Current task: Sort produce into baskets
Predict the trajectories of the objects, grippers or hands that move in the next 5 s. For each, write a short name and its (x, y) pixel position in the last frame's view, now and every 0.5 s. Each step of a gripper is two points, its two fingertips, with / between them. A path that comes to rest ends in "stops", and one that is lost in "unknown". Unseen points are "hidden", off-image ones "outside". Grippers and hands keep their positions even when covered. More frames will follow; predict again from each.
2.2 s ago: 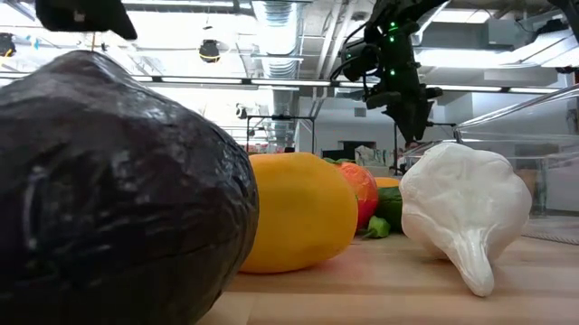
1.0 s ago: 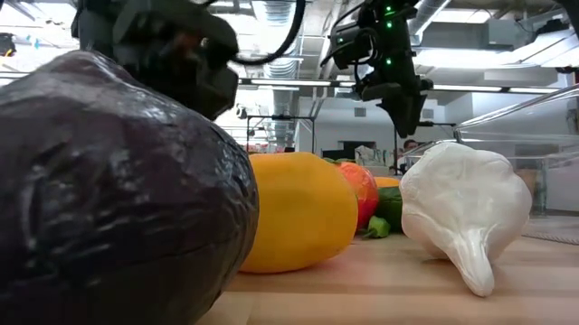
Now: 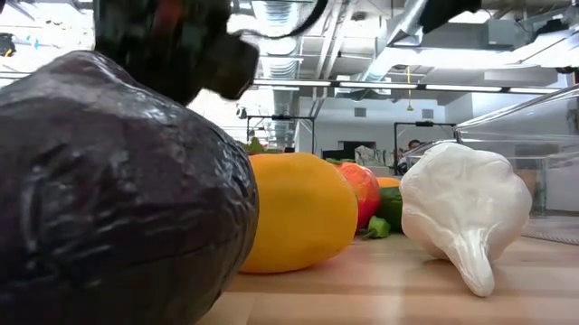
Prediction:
red chili pepper: hidden (308, 64) (328, 77) (362, 97) (394, 119) (412, 141) hidden hidden hidden hidden hidden
robot's left gripper: (153, 201)/(157, 197) (302, 66)/(307, 58) (368, 54)/(375, 50) (365, 56)/(371, 52) (388, 105)/(394, 101) (407, 119)/(418, 113) (407, 117)/(426, 106) (388, 88)/(406, 80) (320, 58)/(328, 50) (271, 36)/(262, 16) (247, 19)/outside
robot's right gripper: (418, 25)/(422, 32) (425, 37)/(427, 47) outside outside outside outside outside outside outside outside outside

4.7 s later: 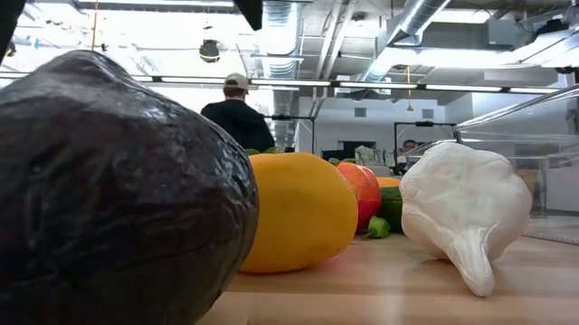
red radish with green leaves: (255, 190) (255, 190) (255, 190) (255, 190) (255, 190) (255, 190) (252, 188) (244, 153) (208, 105) hidden hidden
robot's left gripper: (257, 28)/(244, 2) (243, 16)/outside (246, 15)/outside (252, 23)/outside (254, 119)/(256, 94) (259, 170)/(269, 161) (252, 189)/(258, 187) (246, 171)/(242, 164) (216, 96)/(215, 93) (156, 126)/(165, 131) (143, 156)/(157, 161)
robot's right gripper: outside outside outside outside outside outside outside outside (368, 1)/(368, 15) (357, 31)/(357, 42) (354, 25)/(355, 36)

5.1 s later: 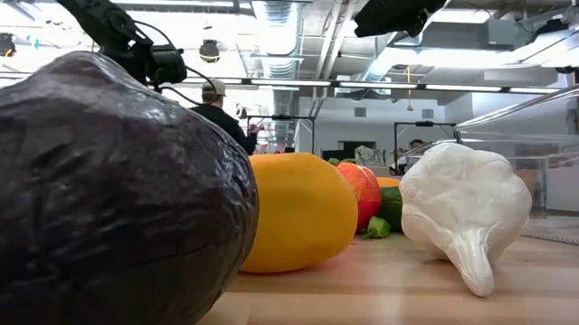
robot's left gripper: (142, 159)/(156, 164) (143, 159)/(157, 164) (140, 158)/(160, 165) (148, 151)/(168, 158) (160, 143)/(181, 146) (162, 142)/(183, 144) (165, 141)/(185, 144) (169, 141)/(188, 143) (172, 141)/(192, 142) stops
robot's right gripper: (354, 25)/(355, 36) (354, 25)/(355, 36) (354, 25)/(355, 36) (354, 24)/(355, 36) (355, 17)/(355, 40) (355, 14)/(355, 42) outside/(388, 4) outside outside outside outside

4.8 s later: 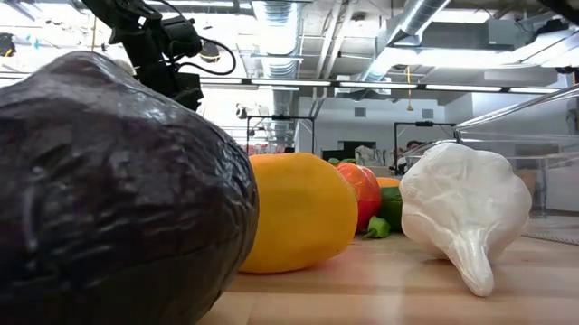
round red radish: hidden hidden hidden hidden hidden (455, 47) (314, 50) (191, 56) (170, 94) (160, 83) (142, 58)
robot's left gripper: (174, 140)/(193, 141) (174, 140)/(193, 141) (174, 140)/(193, 141) (173, 140)/(193, 141) (178, 141)/(197, 139) (213, 107)/(228, 96) (201, 54)/(209, 33) (178, 34)/(180, 5) (167, 29)/(174, 5) (148, 50)/(160, 35) (135, 66)/(159, 46)
robot's right gripper: outside outside outside outside outside (477, 34)/(405, 64) (288, 72)/(281, 71) (184, 44)/(202, 51) (161, 93)/(184, 99) (151, 69)/(173, 83) (134, 41)/(158, 53)

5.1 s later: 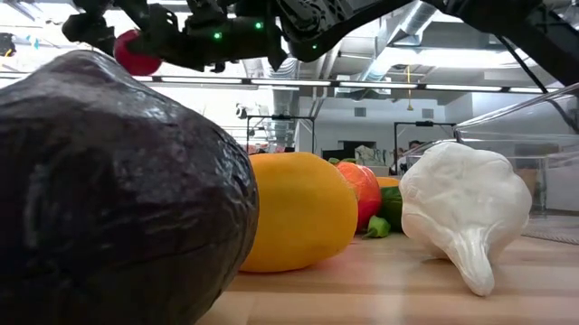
round red radish: (138, 52) (139, 46) (139, 50) (139, 53) (117, 69) hidden hidden hidden hidden hidden hidden
robot's left gripper: (133, 66)/(157, 44) (135, 64)/(155, 42) (138, 62)/(152, 45) (137, 63)/(153, 47) (118, 75)/(137, 74) (119, 124)/(136, 131) (120, 144)/(136, 156) (118, 153)/(134, 166) (117, 153)/(135, 168) (127, 142)/(146, 155) (205, 120)/(219, 110)
robot's right gripper: (133, 40)/(158, 49) (133, 34)/(159, 42) (131, 34)/(161, 43) (139, 47)/(172, 50) (197, 35)/(221, 36) outside/(283, 7) (318, 6)/(320, 19) (378, 19)/(377, 33) (407, 36)/(408, 59) (411, 51)/(411, 73) (408, 51)/(409, 73)

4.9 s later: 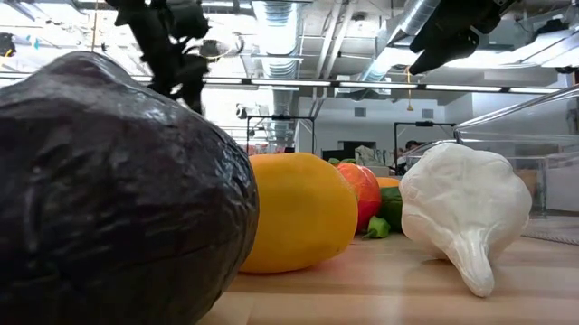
red-orange pomegranate: (346, 197) (346, 197) (346, 197) (346, 197) (346, 197) (346, 197) (346, 197) (358, 197) (354, 195) (314, 148) (245, 106)
small green pepper: (377, 227) (377, 227) (377, 227) (377, 227) (377, 227) (377, 227) (377, 227) (400, 229) stops
robot's left gripper: (185, 127)/(201, 123) (251, 81)/(262, 56) (259, 66)/(265, 34) (299, 69)/(301, 11) (333, 93)/(337, 37) (335, 113)/(336, 90) (335, 163)/(333, 159) (348, 189)/(351, 197) (345, 191)/(351, 197) (315, 147)/(317, 137) (252, 86)/(260, 83)

